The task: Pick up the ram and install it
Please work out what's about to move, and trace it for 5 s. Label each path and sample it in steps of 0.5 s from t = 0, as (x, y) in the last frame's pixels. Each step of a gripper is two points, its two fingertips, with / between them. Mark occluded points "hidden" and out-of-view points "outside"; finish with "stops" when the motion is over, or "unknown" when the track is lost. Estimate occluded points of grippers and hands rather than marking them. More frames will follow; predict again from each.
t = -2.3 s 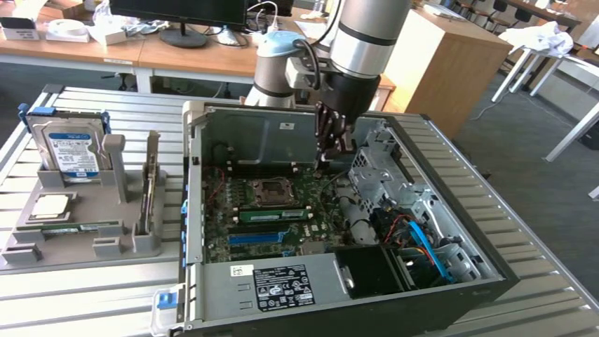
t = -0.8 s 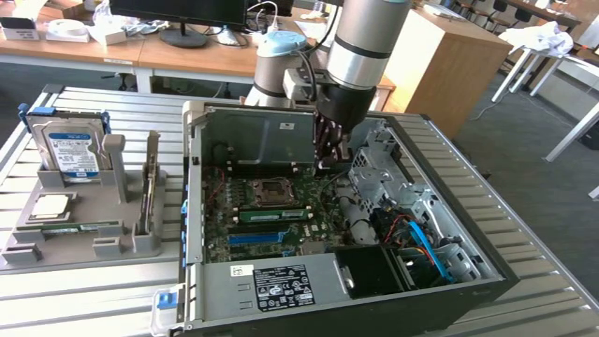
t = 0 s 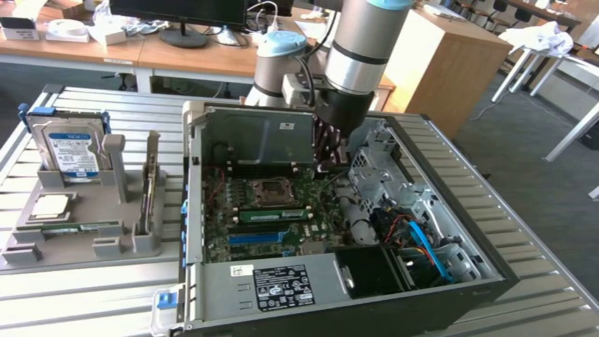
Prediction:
gripper: (317, 179)/(317, 179) (316, 181)/(316, 181) (315, 183)/(315, 183) (315, 185)/(315, 185) (314, 186)/(314, 187) (313, 188)/(313, 188) (313, 190)/(313, 190) (312, 192)/(312, 192) (312, 194)/(312, 194) stops

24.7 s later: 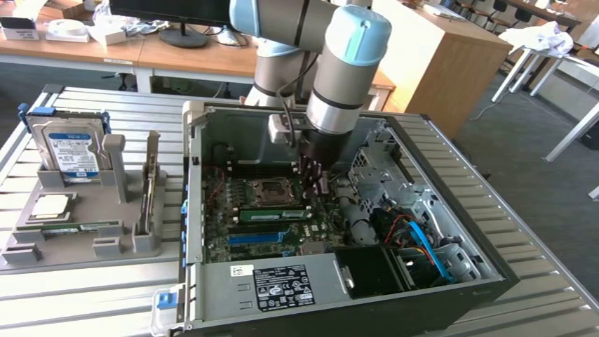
gripper: (303, 204)/(303, 204) (297, 204)/(297, 204) (290, 204)/(290, 204) (283, 205)/(283, 205) (278, 205)/(278, 205) (273, 205)/(273, 205) (267, 205)/(267, 206) stops

